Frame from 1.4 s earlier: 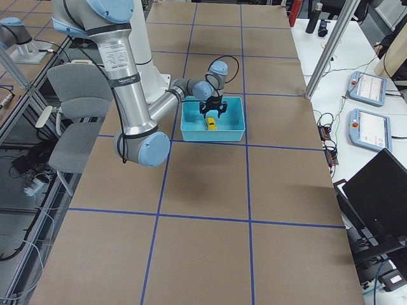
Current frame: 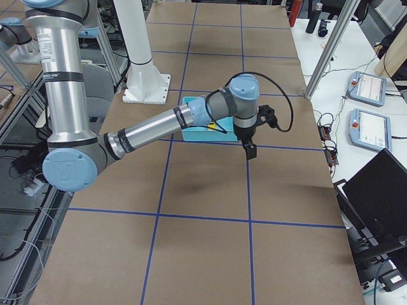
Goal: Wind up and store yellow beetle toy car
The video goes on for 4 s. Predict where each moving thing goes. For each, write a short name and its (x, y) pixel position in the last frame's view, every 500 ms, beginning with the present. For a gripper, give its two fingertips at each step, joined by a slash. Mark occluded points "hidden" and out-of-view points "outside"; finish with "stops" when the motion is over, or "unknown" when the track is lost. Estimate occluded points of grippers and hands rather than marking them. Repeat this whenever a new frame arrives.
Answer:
robot's right gripper: (240, 141)/(248, 159) (221, 186)/(222, 208) (224, 191)/(225, 213) (228, 193)/(231, 215) stops

